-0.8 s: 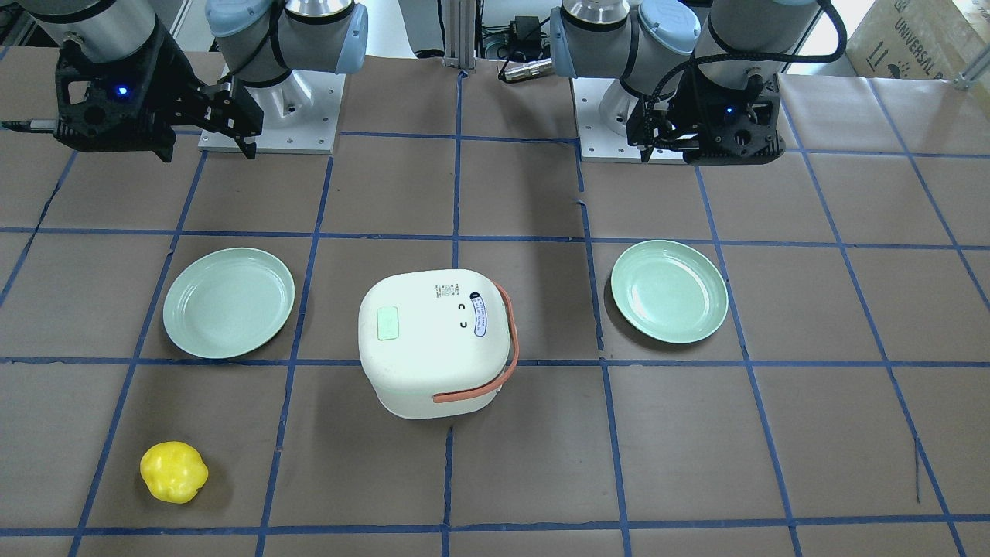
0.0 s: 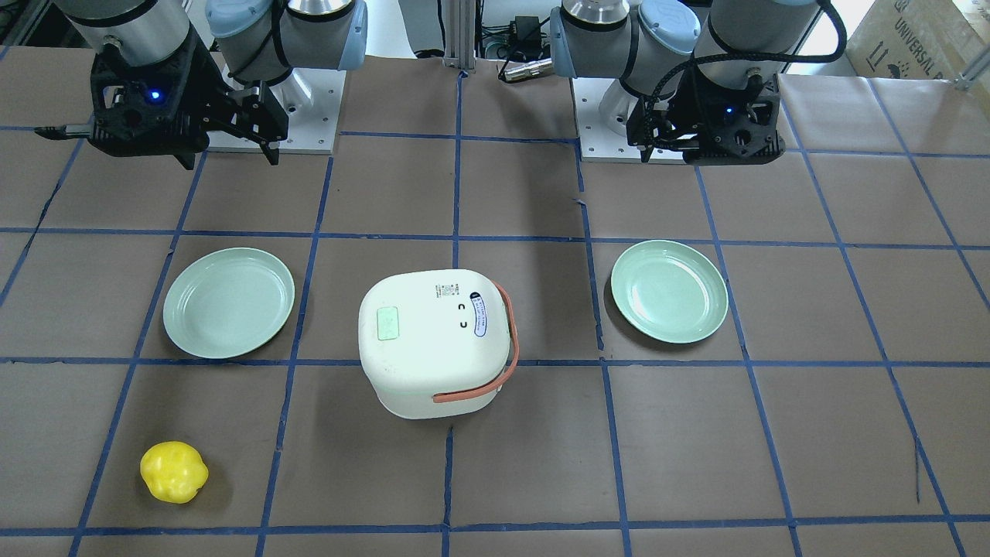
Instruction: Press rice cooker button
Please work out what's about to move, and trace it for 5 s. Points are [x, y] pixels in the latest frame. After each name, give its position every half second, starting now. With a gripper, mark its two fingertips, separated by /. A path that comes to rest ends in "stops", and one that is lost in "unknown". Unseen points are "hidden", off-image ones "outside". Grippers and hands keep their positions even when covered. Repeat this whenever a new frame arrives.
white rice cooker lid: [435, 328] [435, 328] [435, 328] [435, 328] [435, 328] [435, 328] [438, 326] [459, 313] [481, 300] [500, 288] [500, 288]
robot's right gripper: [273, 160]/[195, 163] [316, 194]/[240, 196] [373, 273]/[332, 275] [367, 307]/[367, 307] [382, 324]/[382, 324] [384, 332]/[384, 332] [384, 331]/[382, 331] [385, 299]/[352, 301] [367, 246]/[281, 253] [346, 202]/[262, 208] [284, 170]/[205, 173]

